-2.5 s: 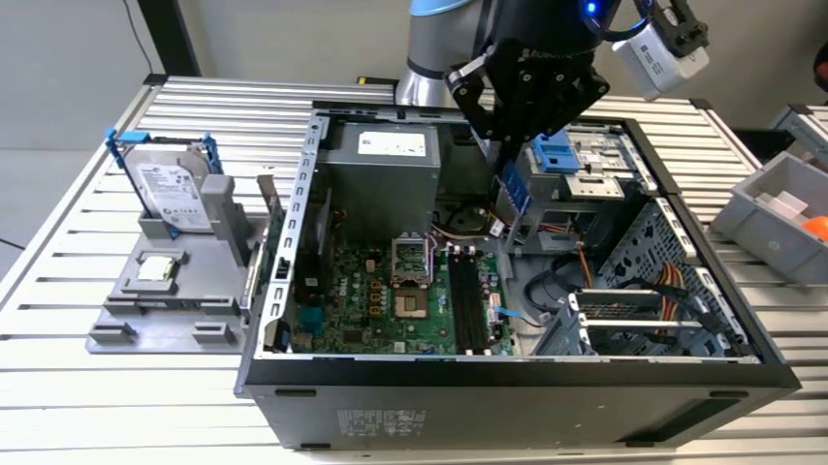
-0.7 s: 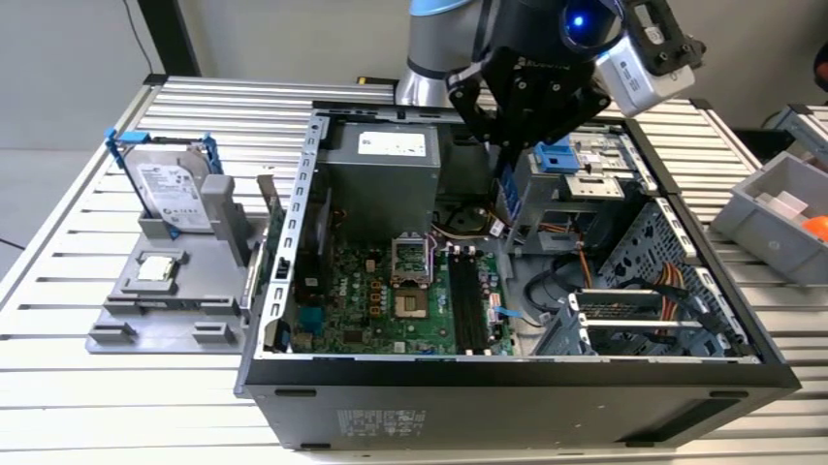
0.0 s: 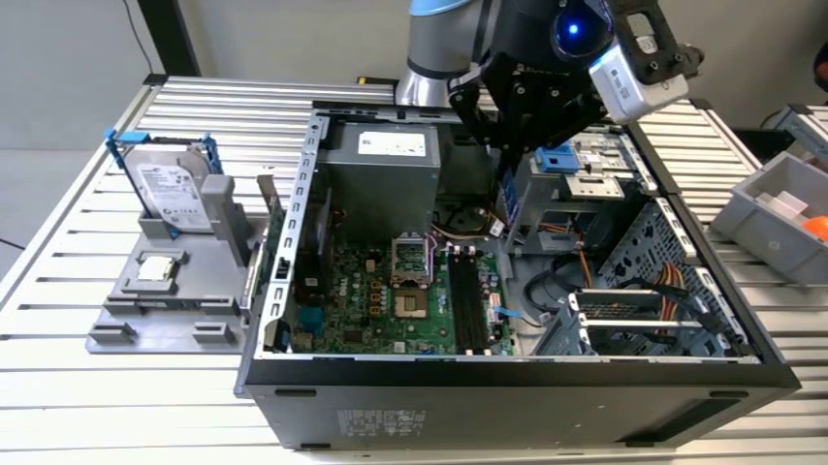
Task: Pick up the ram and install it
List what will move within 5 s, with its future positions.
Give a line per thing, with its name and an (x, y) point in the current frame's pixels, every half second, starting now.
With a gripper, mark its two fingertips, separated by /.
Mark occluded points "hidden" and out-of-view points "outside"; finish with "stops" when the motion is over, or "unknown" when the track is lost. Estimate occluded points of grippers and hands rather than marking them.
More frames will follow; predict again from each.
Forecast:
blue RAM stick: (501, 173) (501, 177) (502, 182) (508, 187) (513, 191) (516, 196) (516, 200) (515, 204) (514, 208) (512, 215) (509, 222)
gripper: (502, 175)/(502, 175) (502, 178)/(502, 178) (504, 183)/(504, 183) (508, 188)/(508, 188) (515, 191)/(515, 191) (517, 195)/(517, 195) (517, 196)/(517, 196) (517, 199)/(517, 199) (515, 206)/(515, 206) (513, 212)/(513, 212) (511, 218)/(511, 218)

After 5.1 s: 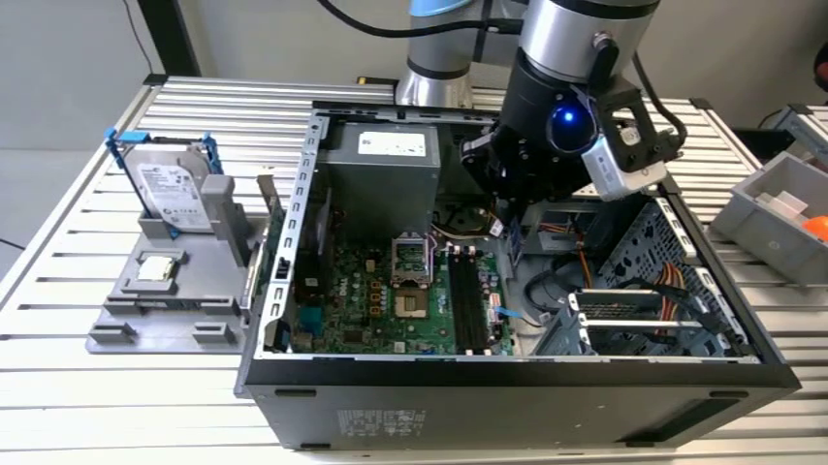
blue RAM stick: (508, 223) (507, 227) (506, 230) (506, 232) (506, 236) (505, 241) (503, 246) (502, 251) (501, 257) (499, 262) (497, 268)
gripper: (510, 220)/(510, 220) (509, 225)/(509, 225) (508, 226)/(508, 226) (508, 227)/(508, 227) (507, 230)/(507, 230) (507, 236)/(507, 236) (505, 240)/(505, 240) (504, 245)/(504, 245) (502, 249)/(502, 249) (501, 254)/(501, 254) (500, 258)/(500, 258)

